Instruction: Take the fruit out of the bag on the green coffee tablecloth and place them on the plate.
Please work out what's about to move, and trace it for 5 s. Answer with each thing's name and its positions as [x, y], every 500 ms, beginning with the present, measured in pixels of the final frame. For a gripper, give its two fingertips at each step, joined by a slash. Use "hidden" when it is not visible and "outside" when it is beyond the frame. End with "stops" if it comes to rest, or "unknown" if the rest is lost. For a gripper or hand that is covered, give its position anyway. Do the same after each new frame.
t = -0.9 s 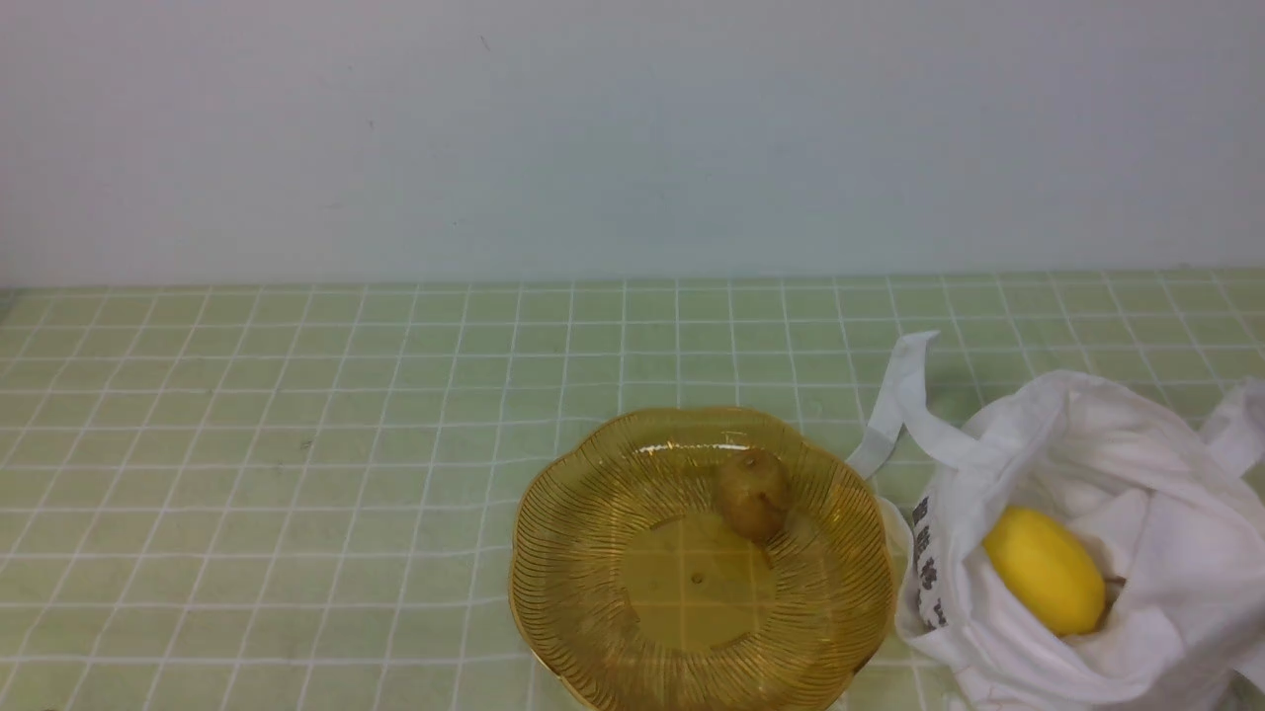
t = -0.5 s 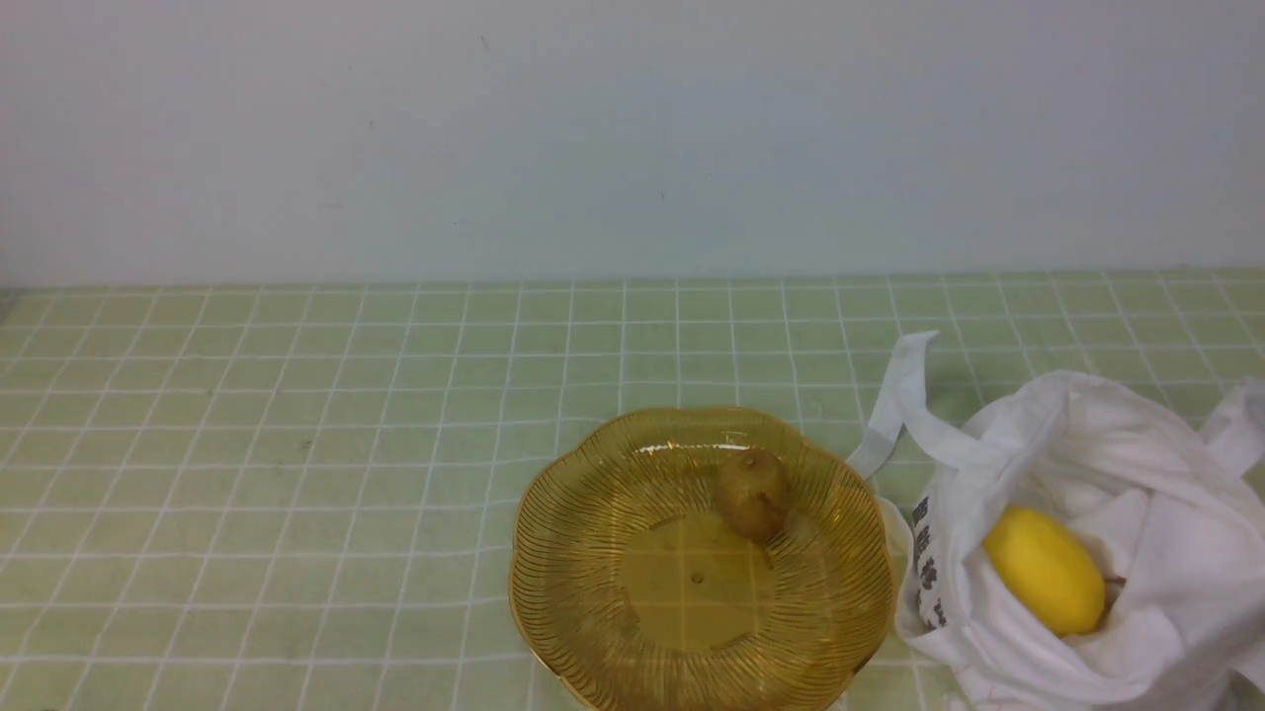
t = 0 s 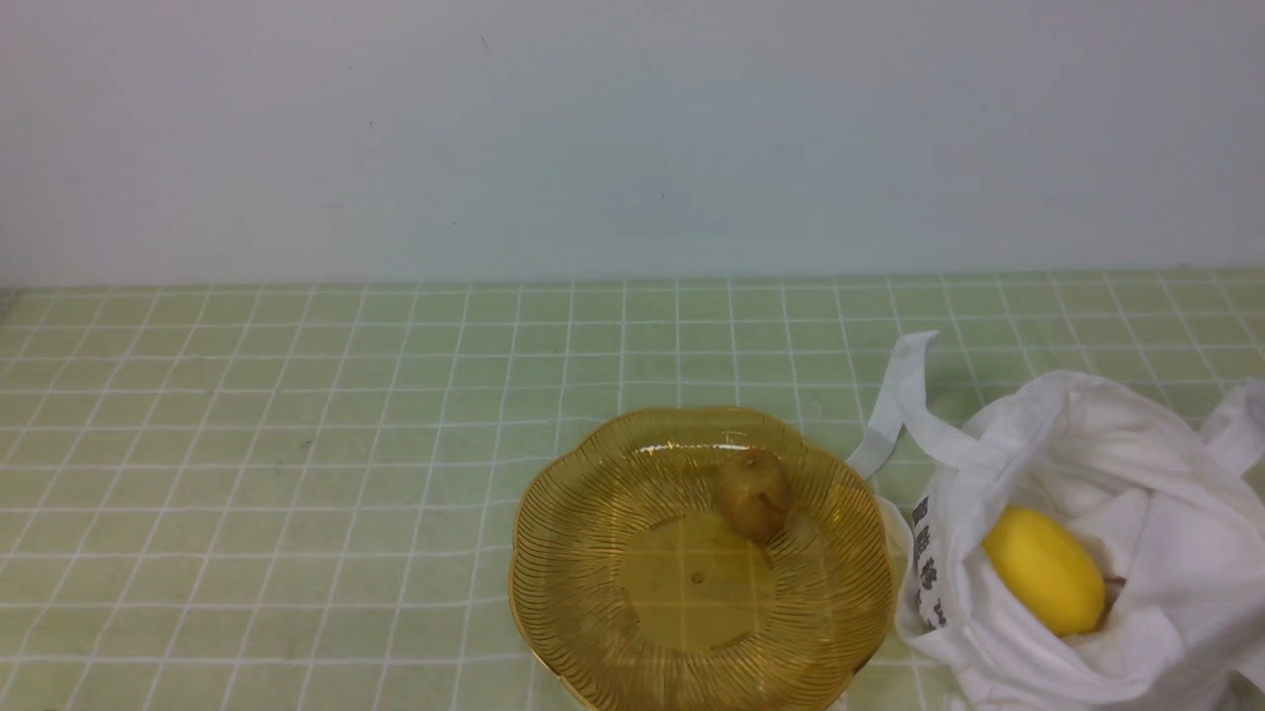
yellow lemon: [1044, 571] [1044, 571] [1044, 571] [1044, 571] [1044, 571] [1044, 571] [1046, 568] [1056, 556] [1067, 544] [1115, 517] [992, 493]
robot's right gripper: outside outside outside outside outside [1076, 540]/[1126, 532] [1020, 554]/[1094, 539] [1007, 569]/[1081, 557] [1015, 564]/[1080, 551] [1112, 510]/[1191, 496] [838, 537]/[899, 510]

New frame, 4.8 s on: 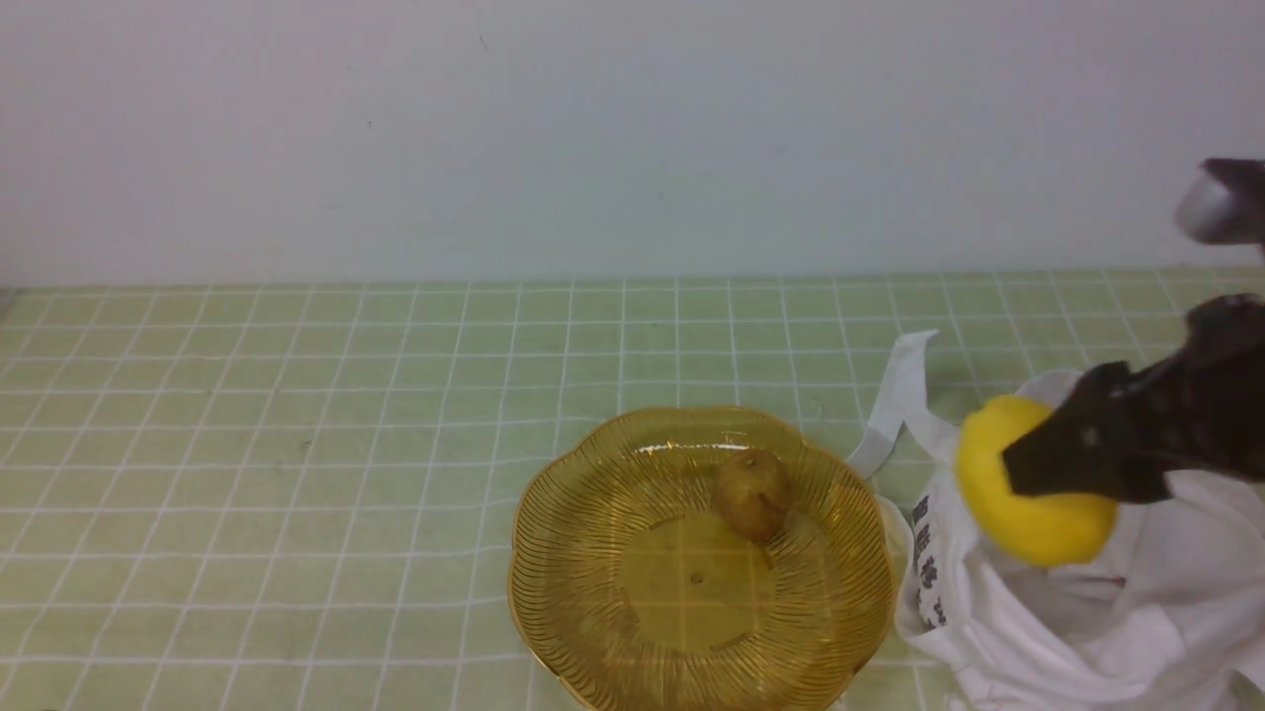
yellow lemon: [1034, 482] [930, 510] [827, 539] [723, 567] [731, 568] stops
robot's right gripper: [1020, 471]/[1090, 457] [725, 587]/[785, 554] [711, 602]/[788, 546] [840, 391]/[846, 387] [1017, 501]/[1017, 501] [1028, 570]/[1028, 570] [1051, 529]/[1051, 529] outside outside stops

